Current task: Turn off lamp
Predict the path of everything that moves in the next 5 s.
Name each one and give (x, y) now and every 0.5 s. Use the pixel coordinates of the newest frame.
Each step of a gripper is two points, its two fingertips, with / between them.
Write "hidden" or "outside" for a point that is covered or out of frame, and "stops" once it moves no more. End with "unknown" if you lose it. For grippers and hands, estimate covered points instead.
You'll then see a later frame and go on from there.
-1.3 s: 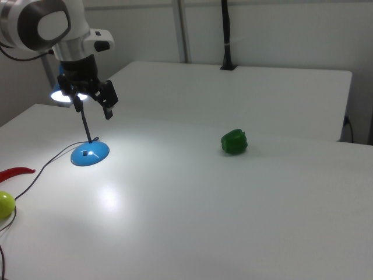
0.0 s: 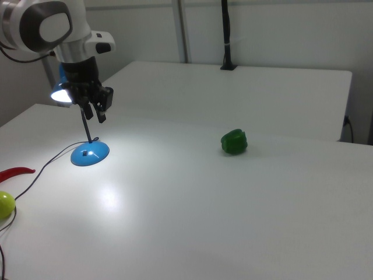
gripper: (105, 121)/(93, 119) (98, 121)/(97, 121) (97, 123)/(96, 123) (92, 131)/(92, 131) (88, 137)/(88, 137) (85, 143)/(85, 143) (83, 147)/(83, 147) (85, 150)/(85, 150) (87, 151)/(87, 151) (89, 152)/(88, 152) (84, 152)/(84, 152)

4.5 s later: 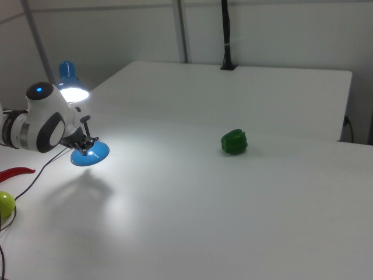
gripper: (88, 152)/(88, 152) (84, 152)/(84, 152) (85, 150)/(85, 150) (87, 151)/(87, 151) (87, 152)/(87, 152) (87, 153)/(87, 153) (88, 153)/(88, 153) (90, 158)/(90, 158) (84, 161)/(83, 161) (91, 154)/(68, 150) (101, 133)/(76, 124)

